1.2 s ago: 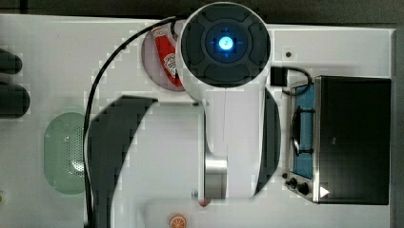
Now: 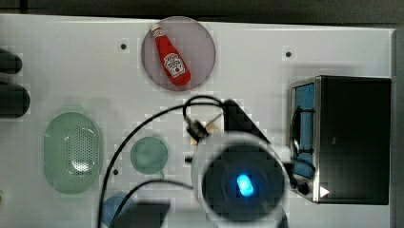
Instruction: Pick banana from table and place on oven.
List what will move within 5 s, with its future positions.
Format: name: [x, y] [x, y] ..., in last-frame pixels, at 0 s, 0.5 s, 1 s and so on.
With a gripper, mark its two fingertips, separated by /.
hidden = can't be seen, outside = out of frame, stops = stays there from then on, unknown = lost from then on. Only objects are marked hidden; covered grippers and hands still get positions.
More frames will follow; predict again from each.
peeled yellow banana: [206, 138] [206, 138] [206, 138] [206, 138] [206, 137] [208, 134] [210, 134] [222, 141] [268, 145] hidden hidden
gripper: [229, 169]/[202, 136] [224, 162]/[205, 137] [232, 144]/[217, 121] [223, 149]/[208, 128] [216, 143]/[209, 134] [216, 142]/[211, 136] [220, 135]/[213, 126] [228, 144]/[219, 132] [285, 147]/[277, 135] [346, 158]/[337, 147] [369, 160]/[357, 151]

